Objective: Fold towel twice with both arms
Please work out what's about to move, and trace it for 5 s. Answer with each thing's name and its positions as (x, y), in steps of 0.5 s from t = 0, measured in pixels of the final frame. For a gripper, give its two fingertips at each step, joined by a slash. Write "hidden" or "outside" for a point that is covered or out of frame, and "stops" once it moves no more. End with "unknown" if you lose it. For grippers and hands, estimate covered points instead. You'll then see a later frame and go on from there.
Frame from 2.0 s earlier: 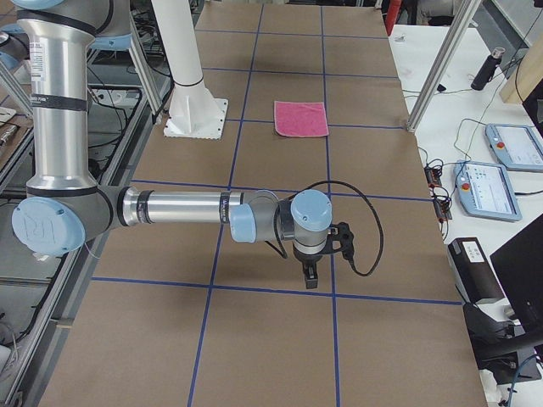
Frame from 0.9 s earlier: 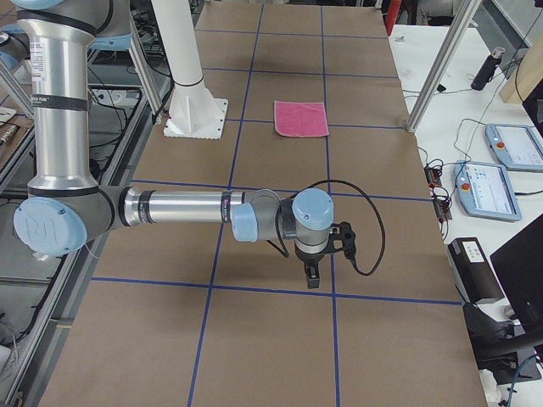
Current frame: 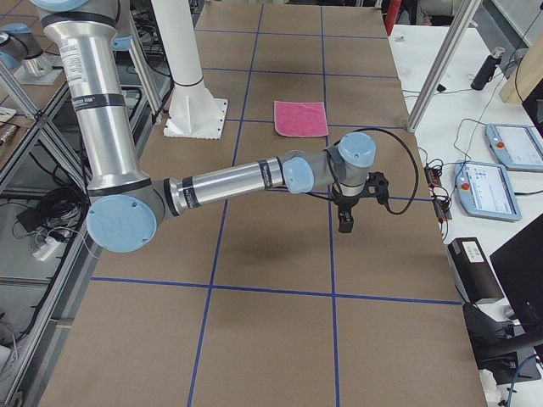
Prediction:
robot's left gripper: outside (328, 30)/(327, 36) (317, 52)/(321, 55) (296, 79)/(303, 82) (279, 93)/(286, 97) (274, 96)/(280, 101) (275, 98)/(281, 103) (277, 101)/(281, 104) stops
robot's right gripper: (338, 205)/(342, 230) (335, 166)/(338, 187) (320, 144)/(321, 163) (308, 125)/(307, 145) (299, 115)/(295, 134) (289, 113)/(286, 132) (286, 113)/(283, 131) (286, 112)/(283, 131) (286, 112)/(283, 131) (283, 115)/(280, 133) (276, 115)/(273, 133)

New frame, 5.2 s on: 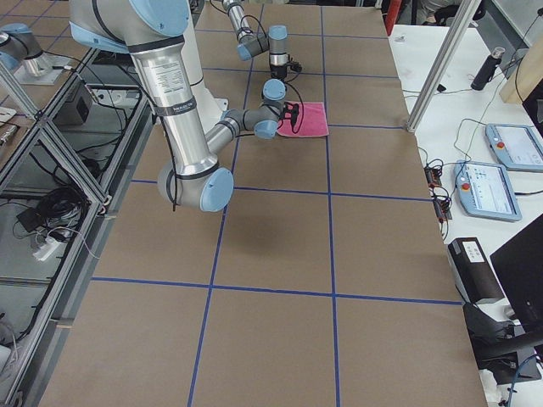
pink and grey towel: (301, 119) (301, 119) (301, 119) (301, 119) (301, 119) (301, 118) (302, 118) (306, 117) (310, 117) (313, 117) (315, 116)
robot's left gripper: (279, 103)/(279, 103) (279, 103)/(279, 103) (279, 103)/(279, 103) (279, 103)/(279, 103) (279, 103)/(279, 103) (279, 102)/(279, 102) (279, 102)/(279, 102) (291, 95)/(291, 95) (303, 95)/(303, 95) (313, 94)/(313, 94) (317, 92)/(317, 92)
robot's right gripper: (275, 116)/(272, 133) (275, 120)/(272, 135) (278, 121)/(274, 135) (282, 120)/(279, 134) (282, 124)/(280, 131) (281, 126)/(281, 126) (282, 123)/(282, 123) (292, 126)/(292, 126) (303, 121)/(303, 121) (316, 120)/(316, 120) (326, 120)/(326, 120)

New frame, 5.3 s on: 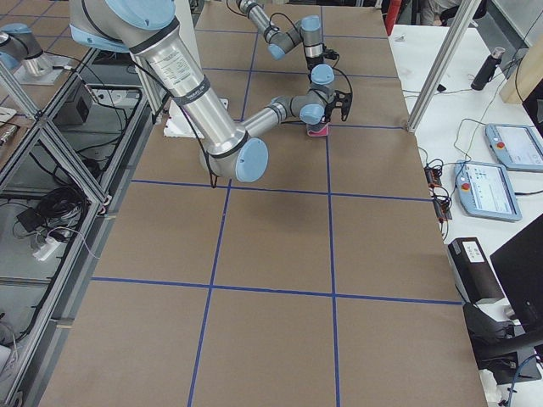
robot's left gripper: (318, 94)/(318, 94) (319, 95)/(319, 95) (313, 94)/(313, 94) (309, 92)/(309, 92) (310, 94)/(310, 94) (312, 95)/(312, 95) (315, 96)/(315, 96) (318, 96)/(318, 96) (317, 94)/(322, 96) (316, 90)/(326, 94) (320, 86)/(330, 90)
robot's right gripper: (328, 119)/(328, 119) (324, 113)/(324, 113) (315, 113)/(315, 113) (313, 116)/(313, 116) (315, 119)/(315, 119) (317, 122)/(317, 122) (318, 124)/(318, 124) (318, 124)/(318, 124) (319, 123)/(318, 124) (322, 115)/(316, 130) (323, 111)/(314, 127)

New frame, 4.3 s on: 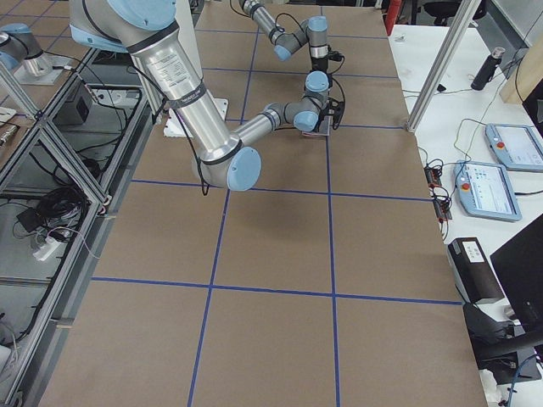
pink and grey towel: (315, 119) (315, 119) (315, 119) (315, 119) (315, 119) (313, 119) (310, 121) (305, 119) (294, 114) (285, 110) (285, 110)
robot's left gripper: (316, 91)/(325, 94) (317, 88)/(328, 92) (323, 81)/(334, 84) (326, 75)/(337, 78) (326, 75)/(337, 77) (326, 75)/(337, 77) (328, 72)/(340, 74) stops
robot's right gripper: (321, 118)/(317, 129) (323, 111)/(316, 128) (320, 114)/(309, 129) (313, 120)/(302, 133) (311, 123)/(302, 134) (307, 128)/(306, 130) (301, 128)/(301, 128) (286, 115)/(286, 115) (270, 98)/(270, 98) (270, 91)/(270, 91) (278, 81)/(274, 90)

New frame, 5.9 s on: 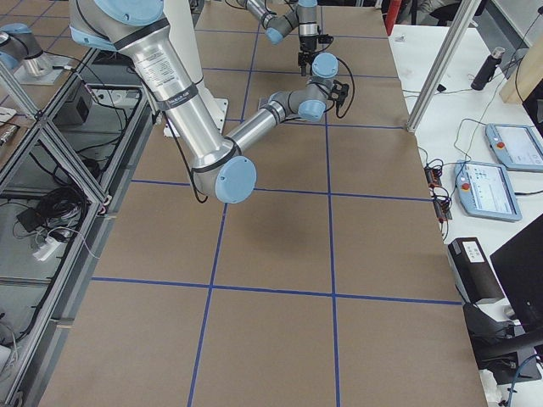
robot's left gripper: (303, 75)/(313, 77) (277, 89)/(284, 93) (269, 93)/(276, 97) (265, 94)/(272, 99) (262, 96)/(268, 101) (261, 97)/(266, 102) (261, 99)/(265, 103) (262, 99)/(263, 100) (261, 96)/(261, 96) (282, 96)/(282, 96) (300, 99)/(300, 99)

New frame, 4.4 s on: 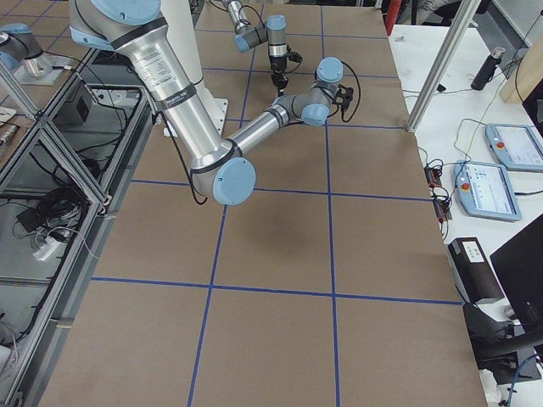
robot's left gripper: (278, 95)/(279, 95) (299, 99)/(299, 99) (304, 98)/(304, 98) (308, 98)/(309, 98) (312, 103)/(312, 103) (314, 107)/(314, 107) (317, 107)/(318, 107) (316, 108)/(320, 109) (312, 105)/(325, 107) (315, 108)/(328, 110) (321, 109)/(334, 111)

